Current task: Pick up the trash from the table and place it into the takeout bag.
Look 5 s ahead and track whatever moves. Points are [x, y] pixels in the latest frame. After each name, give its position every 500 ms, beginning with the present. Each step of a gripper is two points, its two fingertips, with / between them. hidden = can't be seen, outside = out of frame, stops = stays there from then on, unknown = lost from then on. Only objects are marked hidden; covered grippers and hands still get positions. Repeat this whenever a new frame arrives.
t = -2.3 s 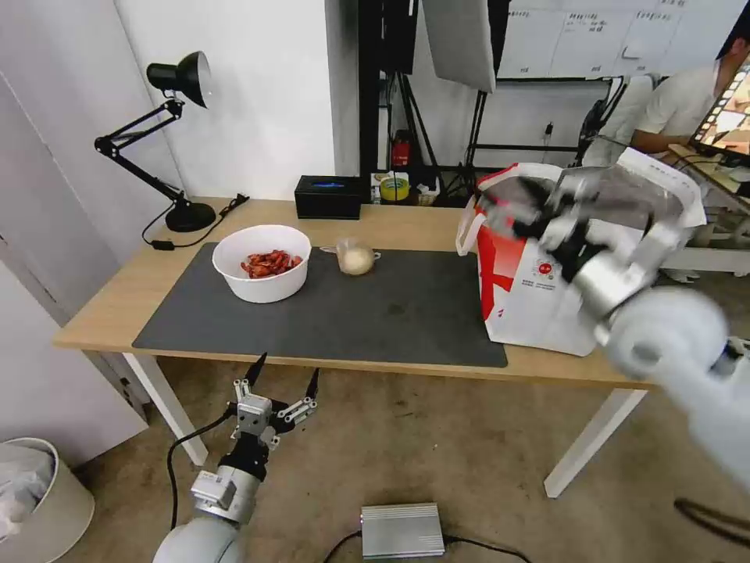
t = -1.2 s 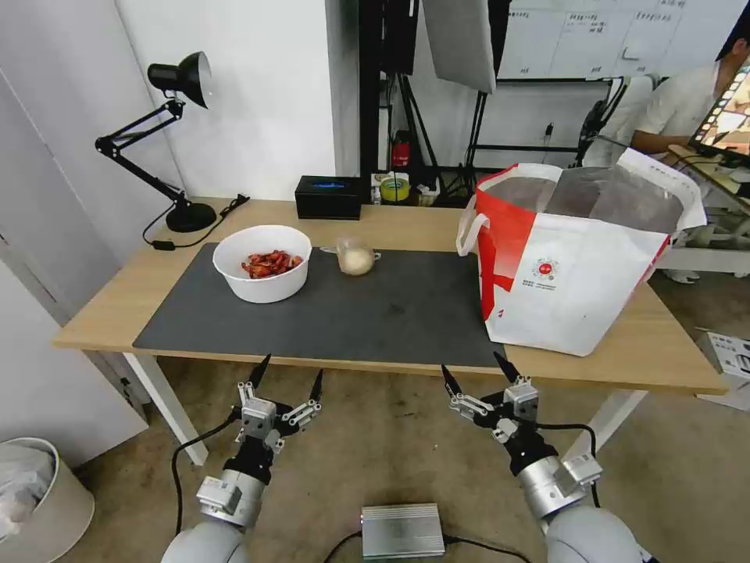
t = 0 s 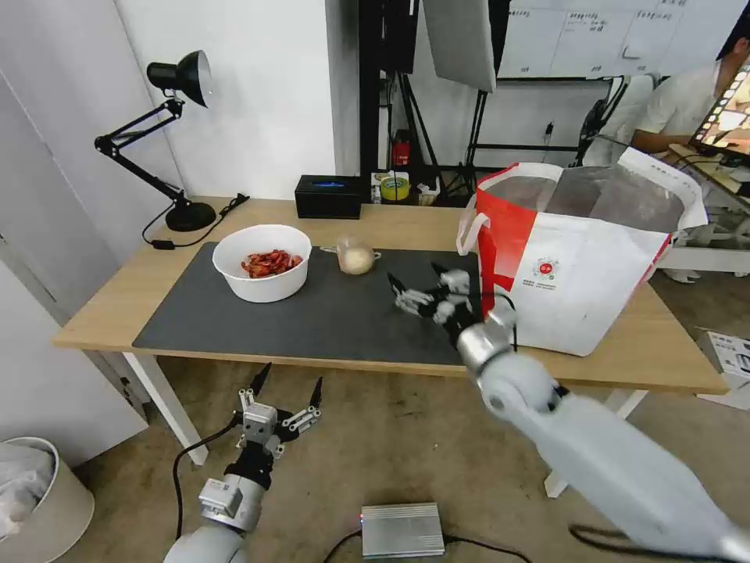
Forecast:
plastic-wrapped beige food item: [355, 257] [355, 257] [354, 257] [353, 257] [351, 256] [351, 256] [362, 257] [393, 249] [442, 228] [496, 206] [553, 184]
robot's right gripper: [430, 262]/[388, 273] [401, 244]/[364, 253] [389, 237]/[353, 243] [371, 243]/[336, 249] [367, 253]/[332, 261] [370, 258]/[337, 267] [371, 260]/[356, 263] [378, 259]/[376, 260] [430, 253]/[428, 254] [524, 159]/[521, 160] [578, 177]/[576, 177]

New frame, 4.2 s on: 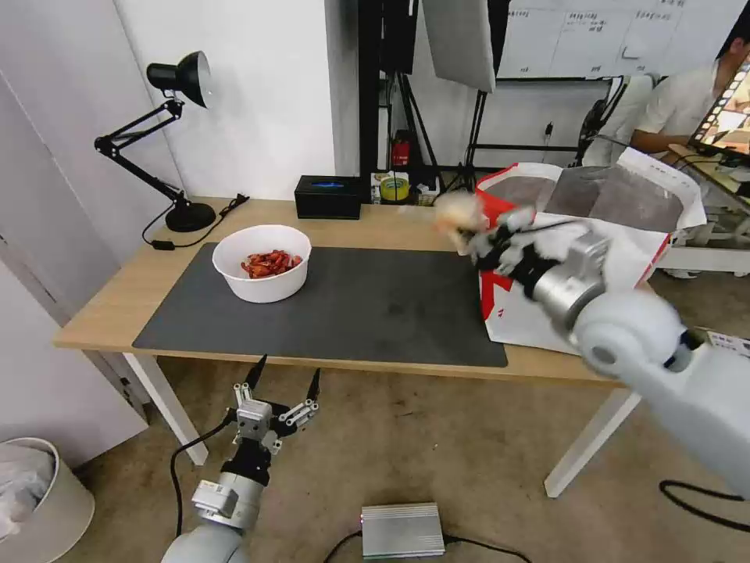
plastic-wrapped beige food item: [462, 219] [519, 197] [575, 175] [573, 175] hidden hidden hidden hidden hidden hidden hidden
robot's left gripper: [264, 358]/[319, 371] [262, 357]/[318, 369] [262, 358]/[318, 370] [260, 356]/[316, 368] [261, 355]/[317, 367] [260, 353]/[316, 365] [248, 357]/[305, 366] [245, 356]/[302, 366] [244, 362]/[302, 372] [232, 354]/[290, 360] [157, 278]/[211, 271]
robot's right gripper: [467, 213]/[465, 214] [558, 155]/[556, 156] [579, 185]/[577, 185] [592, 188]/[567, 187] [608, 188]/[550, 187] [578, 157]/[517, 161] [492, 233]/[444, 252] [490, 321]/[442, 338] [500, 335]/[451, 349] stops

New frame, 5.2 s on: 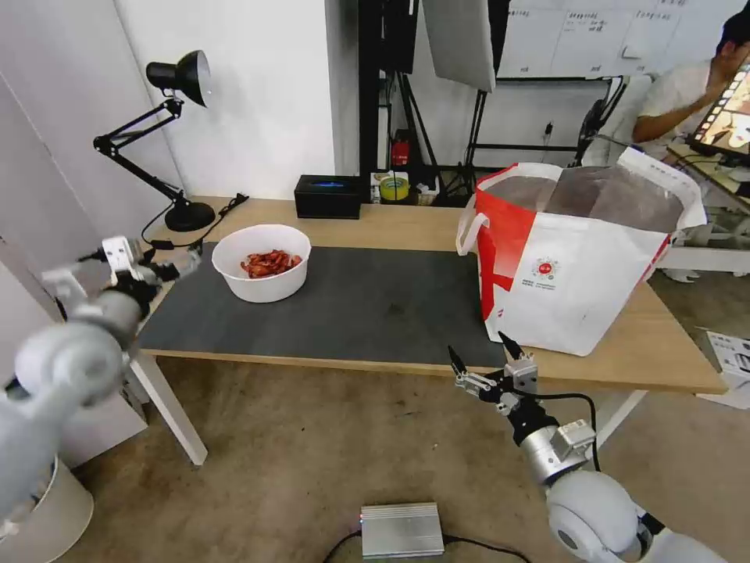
white bowl of crayfish shells: [262, 263] [262, 263] [262, 263] [262, 263] [258, 260] [260, 250] [282, 237] [303, 224] [355, 193] [415, 157] [475, 121]
robot's left gripper: [153, 252]/[202, 241] [157, 251]/[200, 239] [188, 267]/[228, 256] [196, 271]/[236, 262] [201, 274]/[240, 266] [218, 271]/[234, 269] [228, 266]/[228, 266] [257, 216]/[257, 216] [301, 173]/[302, 173] [372, 133]/[372, 133] [416, 108]/[416, 108]

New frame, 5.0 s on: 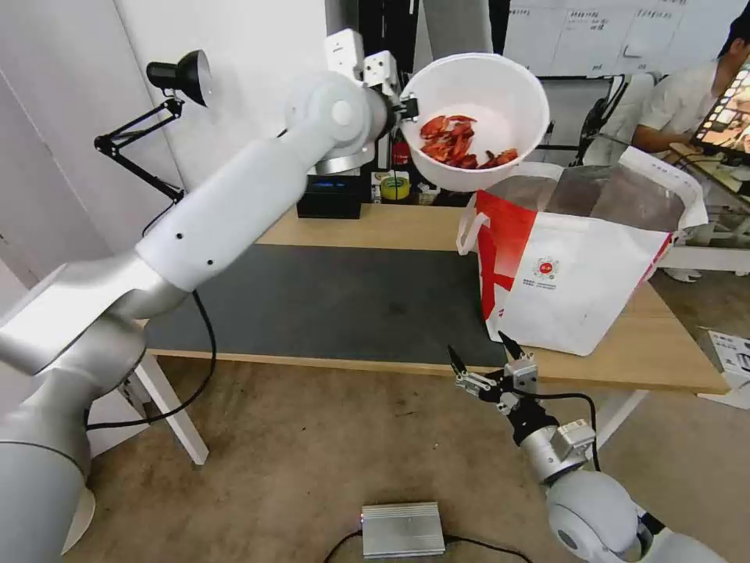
white bowl of crayfish shells: [475, 121] [515, 134] [547, 147] [548, 154] [553, 156] [565, 181] [554, 212] hidden hidden hidden hidden
robot's left gripper: [416, 108]/[416, 108] [465, 112]/[465, 112] [487, 135]/[487, 135] [485, 140]/[485, 140] [501, 137]/[502, 137] [506, 154]/[507, 154] [503, 183]/[505, 183] [491, 176]/[521, 183] [438, 142]/[496, 151] [320, 188]/[371, 196] [242, 253]/[293, 258]

